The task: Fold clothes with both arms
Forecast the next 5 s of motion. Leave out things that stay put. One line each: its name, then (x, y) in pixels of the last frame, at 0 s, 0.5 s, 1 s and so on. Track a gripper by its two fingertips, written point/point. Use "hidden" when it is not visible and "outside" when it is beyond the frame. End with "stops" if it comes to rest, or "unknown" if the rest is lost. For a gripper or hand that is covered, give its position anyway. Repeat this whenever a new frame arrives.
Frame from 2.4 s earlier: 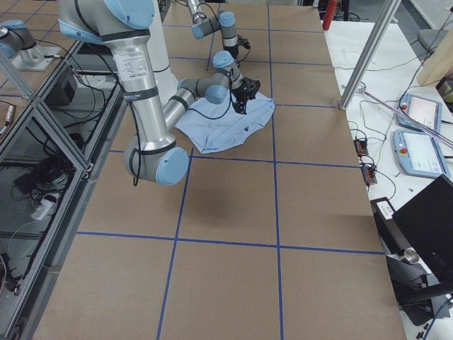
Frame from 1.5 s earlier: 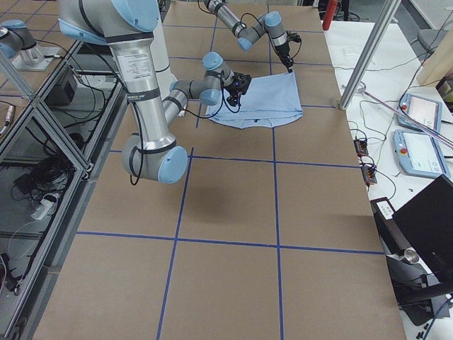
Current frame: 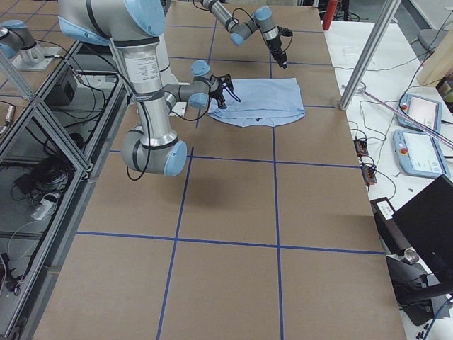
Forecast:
robot's left gripper: (282, 68)/(285, 69) (282, 67)/(286, 69) (284, 66)/(288, 67) (284, 66)/(288, 67) (284, 65)/(287, 66) (282, 65)/(286, 66) (282, 66)/(285, 66) (282, 65)/(285, 66) (282, 65)/(285, 66) (280, 65)/(283, 65) (249, 72)/(252, 72)
robot's right gripper: (224, 102)/(225, 108) (225, 108)/(225, 108) (225, 113)/(225, 113) (224, 119)/(224, 119) (222, 111)/(224, 117) (223, 107)/(220, 118) (221, 110)/(215, 120) (220, 113)/(215, 123) (219, 116)/(216, 121) (218, 115)/(217, 116) (214, 110)/(213, 110)

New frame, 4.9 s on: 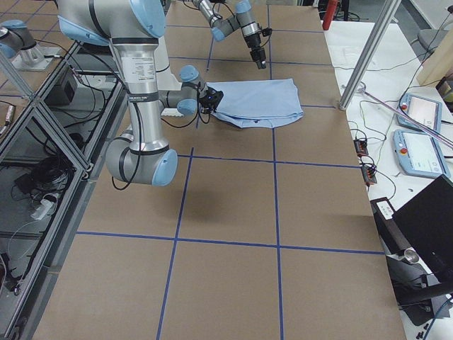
light blue shirt: (256, 103) (253, 103) (253, 103) (253, 103) (253, 103) (253, 103) (252, 103) (251, 104) (244, 106) (243, 107) (251, 108)
robot's left gripper: (259, 70)/(263, 70) (225, 76)/(230, 77) (208, 78)/(213, 82) (207, 79)/(212, 83) (207, 80)/(211, 84) (206, 81)/(210, 84) (206, 82)/(209, 84) (205, 82)/(206, 82) (202, 80)/(202, 80) (214, 73)/(214, 73) (245, 62)/(245, 63)
robot's right gripper: (215, 111)/(215, 112) (211, 109)/(211, 110) (211, 109)/(210, 110) (211, 109)/(210, 110) (211, 109)/(211, 109) (211, 109)/(210, 109) (211, 108)/(210, 109) (209, 109)/(208, 109) (195, 109)/(194, 109) (206, 103)/(206, 104) (237, 101)/(237, 102)

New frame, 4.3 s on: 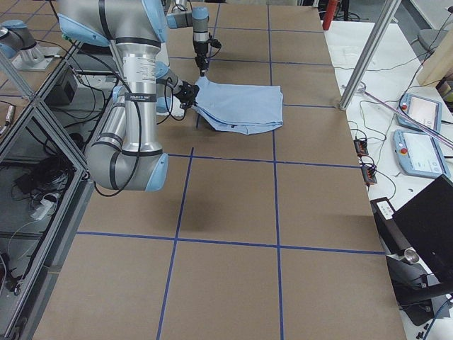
light blue shirt: (239, 107) (248, 108) (256, 109) (260, 109) stops
robot's left gripper: (204, 77)/(204, 77) (235, 65)/(235, 65) (257, 65)/(257, 65) (272, 73)/(273, 73) (283, 77)/(285, 78) (288, 66)/(292, 71) (286, 57)/(288, 63) (286, 55)/(288, 60) (286, 55)/(288, 60) (285, 55)/(288, 60) (287, 49)/(286, 55)
robot's right gripper: (198, 105)/(197, 105) (223, 101)/(223, 102) (256, 104)/(256, 105) (274, 108)/(274, 109) (285, 115)/(283, 119) (304, 117)/(303, 131) (293, 104)/(291, 118) (272, 102)/(272, 104) (280, 108)/(280, 108) (305, 117)/(305, 117) (320, 138)/(320, 138)

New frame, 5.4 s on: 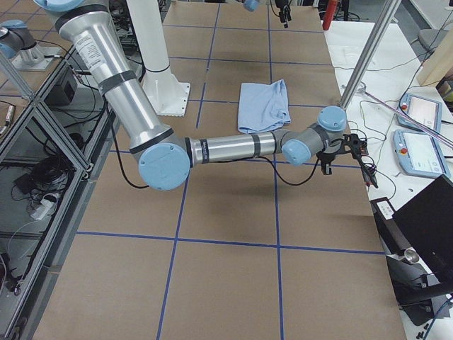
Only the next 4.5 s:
robot's left gripper: (290, 23)/(286, 29) outside/(276, 1) outside outside outside outside stops
robot's right gripper: (323, 169)/(323, 169) (294, 195)/(296, 210) (281, 200)/(284, 225) (273, 199)/(276, 223) (264, 197)/(266, 221) (247, 200)/(248, 224) (246, 202)/(246, 227) stops

